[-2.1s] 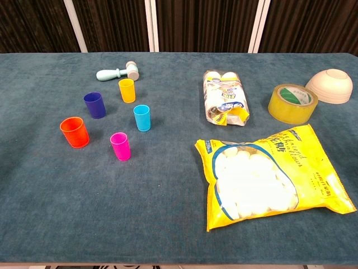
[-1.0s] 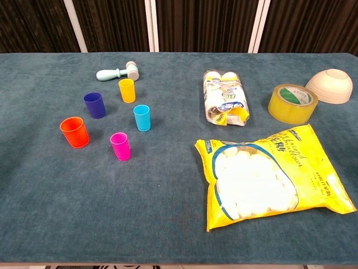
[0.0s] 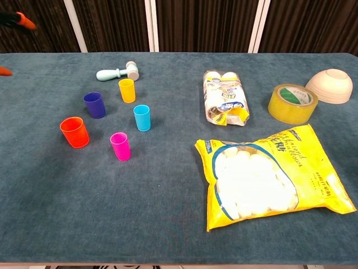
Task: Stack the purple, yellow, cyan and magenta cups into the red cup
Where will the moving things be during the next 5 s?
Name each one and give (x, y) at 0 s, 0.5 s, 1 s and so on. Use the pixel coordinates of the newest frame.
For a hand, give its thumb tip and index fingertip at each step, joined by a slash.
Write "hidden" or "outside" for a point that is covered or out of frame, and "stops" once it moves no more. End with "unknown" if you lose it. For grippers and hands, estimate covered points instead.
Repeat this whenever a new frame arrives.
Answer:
purple cup: (95, 105) (95, 105) (95, 105) (95, 105) (95, 105) (95, 105) (98, 104) (95, 99) (67, 77) (37, 90) (48, 106)
robot hand with orange fingertips: (11, 73)/(35, 28) (57, 96)/(78, 60) (78, 109)/(95, 84) (86, 108)/(98, 91) (87, 107)/(96, 93) (87, 104)/(95, 93) (92, 103)/(99, 92) (88, 97)/(96, 86) (56, 76)/(68, 61) (23, 89)/(38, 75) (36, 105)/(50, 91)

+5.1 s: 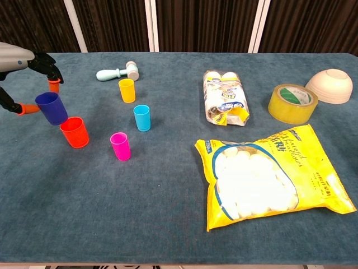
purple cup: (52, 109) (65, 110) (71, 118) (74, 131) stops
yellow cup: (128, 91) (128, 91) (128, 91) (128, 91) (128, 91) (128, 91) (128, 91) (128, 91) (127, 90) (128, 80) (104, 65)
robot hand with orange fingertips: (40, 108)/(54, 94) (54, 110)/(68, 97) (58, 115)/(76, 98) (57, 114)/(89, 76) (81, 89)/(105, 48) (106, 78)/(123, 47) (114, 89)/(125, 68) (124, 95)/(134, 81) (127, 94)/(134, 84) (128, 83)/(135, 74) (102, 68)/(113, 58)

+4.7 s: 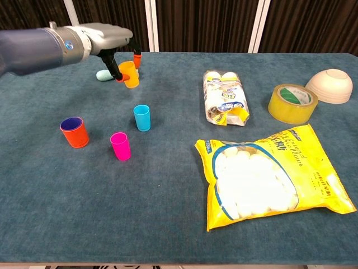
yellow cup: (129, 75) (87, 58) (43, 77) (56, 95) (63, 106) (68, 117) (74, 130) stops
robot hand with orange fingertips: (129, 77)/(136, 68) (84, 62)/(97, 52) (39, 81)/(55, 70) (52, 99)/(67, 87) (58, 109)/(73, 98) (61, 115)/(80, 102) (63, 119)/(89, 98) (97, 101)/(121, 77) (133, 110)/(154, 88) (137, 118)/(151, 104) (138, 118)/(148, 106)

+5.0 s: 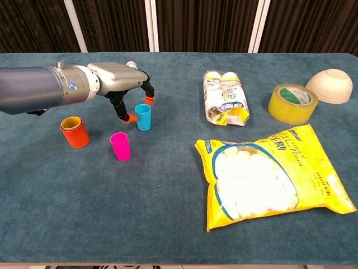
cyan cup: (143, 117) (137, 104) (87, 89) (57, 100) (62, 112) (68, 116) (73, 128) stops
robot hand with orange fingertips: (138, 118)/(148, 106) (131, 105)/(142, 92) (80, 90)/(91, 77) (47, 103)/(63, 90) (53, 113)/(67, 101) (60, 118)/(73, 106) (58, 121)/(85, 97) (79, 124)/(112, 92) (98, 142)/(131, 113) (106, 151)/(130, 131) (111, 149)/(126, 139)

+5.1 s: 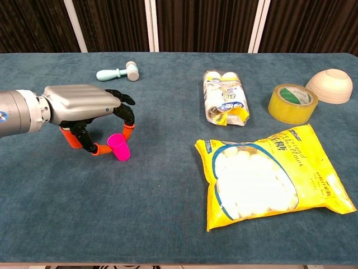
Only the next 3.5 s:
magenta cup: (119, 147) (109, 127) (70, 104) (56, 109) (68, 119) (73, 130) stops
robot hand with orange fingertips: (112, 149)/(125, 140) (102, 129)/(114, 119) (62, 105)/(74, 95) (48, 111)/(60, 101) (55, 117)/(74, 98) (43, 100)/(78, 68) (14, 14)/(48, 0) outside

